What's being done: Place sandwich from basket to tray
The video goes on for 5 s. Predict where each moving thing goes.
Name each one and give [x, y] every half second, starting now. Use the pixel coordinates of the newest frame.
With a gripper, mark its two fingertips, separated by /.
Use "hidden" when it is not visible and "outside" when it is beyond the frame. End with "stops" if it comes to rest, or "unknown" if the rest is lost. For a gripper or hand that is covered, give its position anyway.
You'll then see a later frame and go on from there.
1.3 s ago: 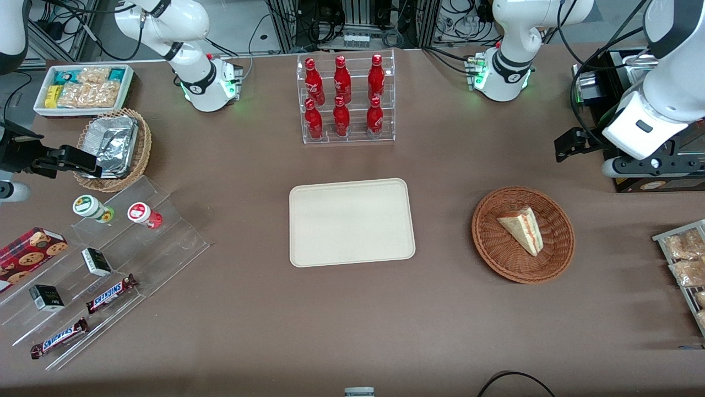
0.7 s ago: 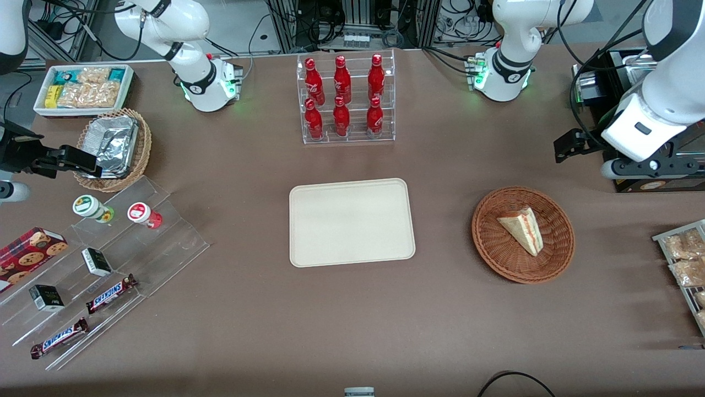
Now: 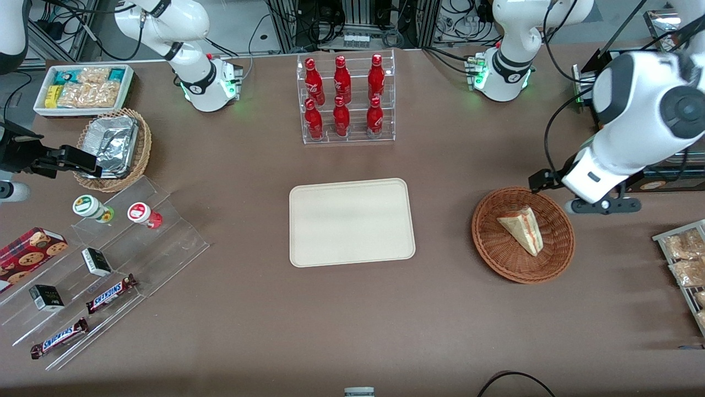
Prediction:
triangular sandwich: [523, 229] [523, 229] [523, 229] [523, 229] [523, 229] [523, 229] [523, 230] [524, 230] [518, 231] [493, 230] [447, 226]
gripper: [534, 190]/[572, 189] [521, 205]/[555, 202] [529, 213]/[559, 204] [527, 222]/[549, 203] [523, 224]/[544, 205] [517, 228]/[538, 209] [515, 226]/[530, 212] [520, 221]/[526, 216] [517, 221]/[521, 218] [490, 218]/[494, 216] [445, 206]/[450, 204]

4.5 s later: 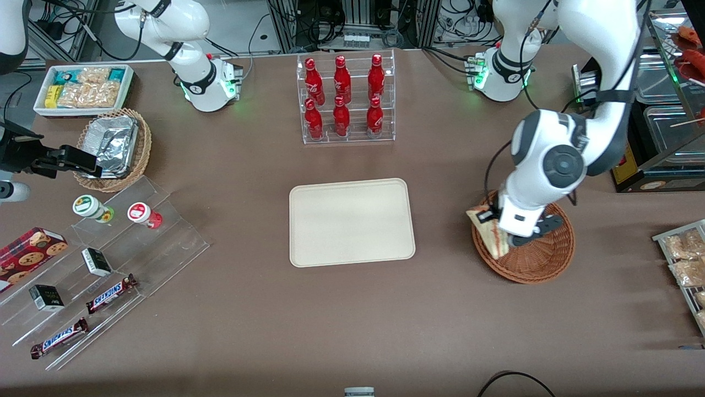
triangular sandwich: [490, 229] [443, 225] [395, 221] [361, 220] [353, 218] stops
gripper: [486, 217]/[491, 215] [440, 205]/[445, 204] [391, 201]/[396, 200] [356, 204]/[360, 204] [350, 204]/[354, 203] [351, 204]/[356, 203] [342, 207]/[360, 203] [339, 207]/[370, 201] [376, 209]/[411, 205] [430, 214]/[467, 215] [485, 207]/[523, 210]

